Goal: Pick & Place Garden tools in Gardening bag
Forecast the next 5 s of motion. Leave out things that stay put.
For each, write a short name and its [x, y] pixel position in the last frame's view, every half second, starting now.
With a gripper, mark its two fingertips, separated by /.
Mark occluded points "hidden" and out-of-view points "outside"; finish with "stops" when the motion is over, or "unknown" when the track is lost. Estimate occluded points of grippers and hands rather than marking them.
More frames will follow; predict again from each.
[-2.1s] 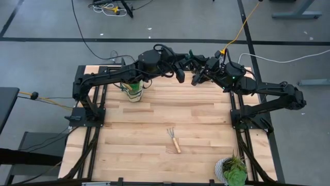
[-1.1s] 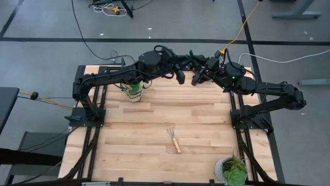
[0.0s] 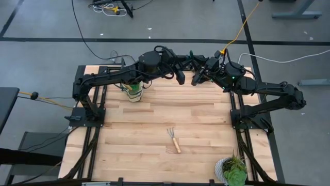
green-handled pruning shears: [191, 61] [187, 60] [185, 61] [181, 61] [177, 60] [173, 61] [169, 62] [166, 65] [166, 72] [162, 75] [157, 81]
robot's left gripper: [189, 56]/[190, 59] [188, 57]/[190, 59] [187, 58]/[188, 60] [181, 54]/[182, 56] [178, 57]/[180, 59] [176, 58]/[177, 60] [171, 58]/[172, 60] [167, 60]/[168, 62] [170, 71]/[171, 73] [164, 74]/[165, 76] [157, 78]/[157, 80]
robot's right gripper: [190, 58]/[191, 57] [189, 58]/[193, 55] [192, 57]/[197, 52] [196, 55]/[200, 51] [189, 67]/[191, 64] [196, 69]/[196, 69] [195, 74]/[195, 74] [195, 76]/[195, 76] stops

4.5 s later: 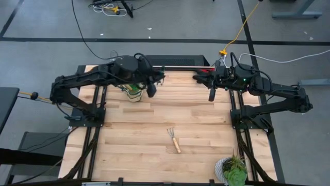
green-handled pruning shears: [162, 75] [157, 81] [151, 85] [140, 82] [139, 80] stops
robot's left gripper: [164, 74]/[165, 76] [157, 78]/[157, 80] [150, 84]/[151, 86] [140, 82]/[140, 84] [138, 78]/[138, 79] [135, 75]/[136, 77] [137, 75]/[138, 77] [140, 77]/[141, 78] [139, 76]/[140, 78] [137, 74]/[140, 78] [139, 72]/[142, 76]

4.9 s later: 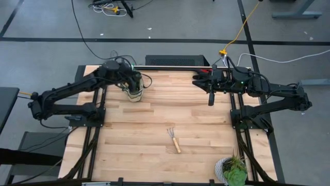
robot's left gripper: [139, 73]/[142, 78] [143, 74]/[145, 79] [146, 82]/[148, 87] [149, 94]/[149, 98] [149, 92]/[149, 97] [149, 92]/[149, 97] [149, 92]/[149, 97] [149, 92]/[149, 97] [148, 91]/[148, 96] [146, 90]/[146, 94] [146, 90]/[146, 95]
robot's right gripper: [192, 83]/[192, 83] [192, 83]/[192, 83] [192, 83]/[192, 83] [192, 89]/[192, 89] [185, 100]/[185, 100] [180, 107]/[179, 106] [179, 113]/[178, 107] [180, 115]/[179, 107] [179, 118]/[177, 111] [181, 122]/[177, 115] [181, 128]/[177, 121]

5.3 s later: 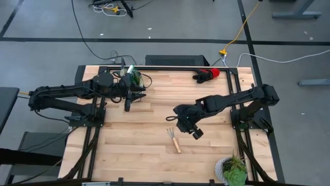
robot's right gripper: [182, 131]/[177, 125] [182, 135]/[178, 129] [183, 137]/[178, 131] [181, 137]/[176, 133] [180, 136]/[174, 135] [178, 143]/[173, 143] [179, 141]/[174, 141] [172, 145]/[169, 140] [172, 146]/[172, 141] [173, 144]/[175, 138] [174, 144]/[175, 138]

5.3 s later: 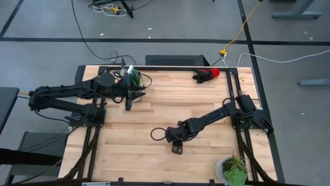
robot's right gripper: [174, 144]/[176, 138] [177, 142]/[178, 136] [177, 145]/[178, 139] [180, 143]/[180, 137] [174, 147]/[173, 141] [172, 145]/[171, 144] [173, 144]/[173, 144] [180, 144]/[180, 144] [181, 142]/[181, 142] [182, 137]/[181, 136] [183, 135]/[179, 130]

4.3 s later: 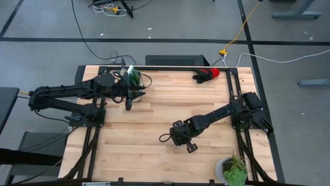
wooden-handled hand rake: [178, 139] [179, 139] [179, 139] [179, 138] [180, 138] [180, 137] hidden [172, 116] [172, 105] [172, 85] [176, 69]
robot's right gripper: [180, 141]/[180, 141] [183, 135]/[180, 130] [182, 135]/[178, 130] [183, 135]/[179, 131] [184, 135]/[180, 132] [183, 134]/[181, 132] [182, 133]/[181, 132] [179, 125]/[178, 123] [178, 109]/[178, 107] [175, 93]/[175, 91] [178, 77]/[178, 75]

